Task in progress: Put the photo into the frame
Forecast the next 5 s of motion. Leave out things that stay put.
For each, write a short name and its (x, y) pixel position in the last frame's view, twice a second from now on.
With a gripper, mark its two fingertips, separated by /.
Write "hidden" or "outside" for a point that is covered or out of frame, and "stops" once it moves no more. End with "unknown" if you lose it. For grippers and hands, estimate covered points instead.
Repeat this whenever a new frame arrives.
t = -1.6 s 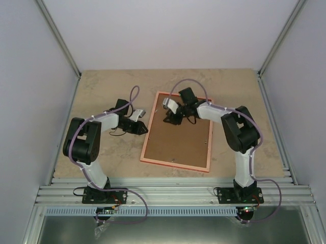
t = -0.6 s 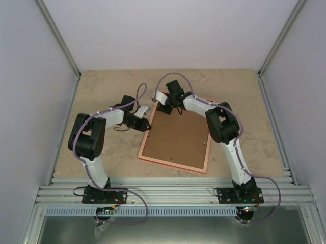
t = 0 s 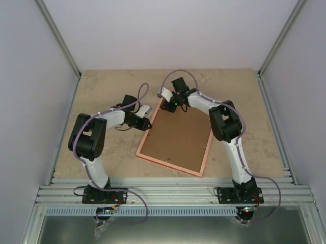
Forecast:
red picture frame with photo: (180, 127) (181, 129) (181, 131) (178, 133) (176, 134) (176, 135) (176, 135) (176, 135) (176, 135) (176, 134) (174, 129)
robot's left gripper: (149, 127)/(151, 128) (149, 127)/(152, 128) (149, 127)/(152, 128) (149, 117)/(155, 121) (171, 106)/(176, 110) (172, 108)/(177, 112) (172, 108)/(176, 111) (172, 108)/(176, 111) (172, 108)/(176, 111) (172, 108)/(176, 110) (168, 109)/(172, 111)
robot's right gripper: (162, 108)/(164, 103) (191, 99)/(198, 91) (197, 106)/(201, 99) (196, 107)/(198, 101) (185, 108)/(188, 103) (191, 110)/(194, 104) (189, 107)/(191, 104) (190, 106)/(192, 102) (190, 107)/(194, 103) (192, 106)/(194, 104) (183, 99)/(186, 94)

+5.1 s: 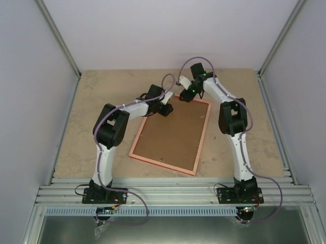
red picture frame with photo: (173, 128) (173, 128) (173, 128) (173, 128) (173, 128) (175, 128) (180, 122) stops
robot's left gripper: (168, 109)/(172, 111) (168, 109)/(172, 111) (168, 109)/(172, 111) (168, 109)/(172, 111) (167, 109)/(171, 111) (167, 110)/(171, 112) (163, 108)/(167, 109) stops
robot's right gripper: (181, 99)/(186, 93) (203, 109)/(215, 105) (201, 113)/(213, 113) (203, 117)/(210, 115) (203, 117)/(210, 115) (204, 117)/(210, 113) (196, 101)/(204, 94) (203, 122)/(213, 115) (206, 127)/(213, 123) (212, 124)/(215, 122) (209, 125)/(214, 122)

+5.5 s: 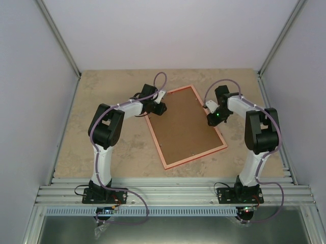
red picture frame with photo: (180, 121) (180, 121) (179, 121) (177, 119) (175, 116) (175, 116) (175, 116) (175, 116) (175, 115) stops
robot's left gripper: (161, 108)/(166, 110) (161, 108)/(166, 110) (161, 108)/(165, 109) (160, 107)/(167, 110) (171, 113)/(175, 121) (176, 130)/(178, 136) (175, 127)/(177, 133) (175, 127)/(177, 132) (174, 125)/(176, 131) (175, 125)/(176, 130) (173, 122)/(177, 130)
robot's right gripper: (209, 125)/(213, 122) (210, 124)/(213, 122) (210, 123)/(213, 122) (208, 118)/(210, 116) (201, 117)/(208, 112) (202, 135)/(206, 126) (197, 152)/(196, 141) (194, 152)/(192, 141) (192, 150)/(190, 144) (190, 149)/(189, 147) (193, 149)/(191, 138)

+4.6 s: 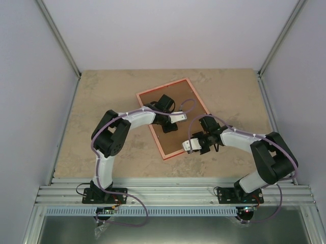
red picture frame with photo: (177, 113) (177, 113) (177, 113) (177, 114) (177, 114) (173, 119) (172, 123) (172, 123) (173, 122) (176, 114) (174, 124)
robot's left gripper: (175, 125)/(177, 130) (169, 116)/(173, 123) (142, 117)/(153, 119) (142, 120)/(153, 119) (145, 117)/(148, 116) (141, 116)/(144, 115) (143, 117)/(145, 116) (138, 117)/(144, 115) (143, 117)/(145, 117) (150, 100)/(152, 101) (166, 103)/(167, 105)
robot's right gripper: (190, 149)/(189, 146) (193, 138)/(193, 125) (196, 108)/(204, 100) (201, 104)/(211, 99) (203, 101)/(213, 96) (208, 100)/(218, 99) (202, 111)/(208, 116) (202, 113)/(209, 117) (203, 110)/(212, 111) (204, 87)/(214, 83) (206, 96)/(214, 93)

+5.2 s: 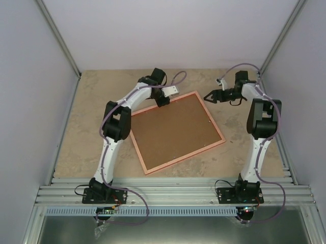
red picture frame with photo: (173, 128) (169, 127) (171, 123) (186, 105) (202, 90) (184, 107) (173, 120) (171, 128) stops
robot's left gripper: (167, 101)/(168, 103) (168, 94)/(169, 96) (164, 82)/(169, 92) (129, 49)/(148, 60) (96, 66)/(121, 72) (89, 88)/(113, 92) (89, 97)/(113, 100) (94, 105)/(116, 109) (111, 113)/(128, 118) (117, 124)/(128, 136) (142, 142)/(143, 150)
robot's right gripper: (204, 99)/(212, 98) (200, 102)/(202, 103) (201, 102)/(201, 102) (217, 84)/(218, 83) (214, 80)/(218, 75) (170, 117)/(172, 112) (154, 146)/(154, 140) (154, 174)/(151, 155) (170, 129)/(176, 112) (199, 116)/(210, 114) (193, 109)/(200, 109)

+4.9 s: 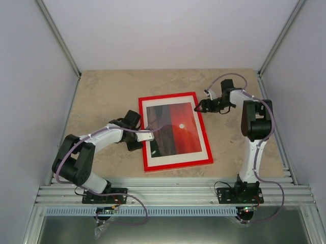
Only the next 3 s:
red picture frame with photo: (173, 129) (172, 132) (171, 136) (171, 138) (170, 137) (166, 135) (165, 133)
robot's left gripper: (139, 140)/(141, 148) (169, 154)/(170, 162) (170, 137)/(174, 150) (127, 118)/(138, 124) (120, 132)/(127, 133) (125, 122)/(128, 123) (112, 102)/(127, 105)
robot's right gripper: (194, 110)/(202, 110) (173, 102)/(179, 98) (148, 109)/(152, 103) (191, 99)/(198, 93) (203, 131)/(211, 128) (200, 129)/(206, 128) (207, 115)/(217, 109)

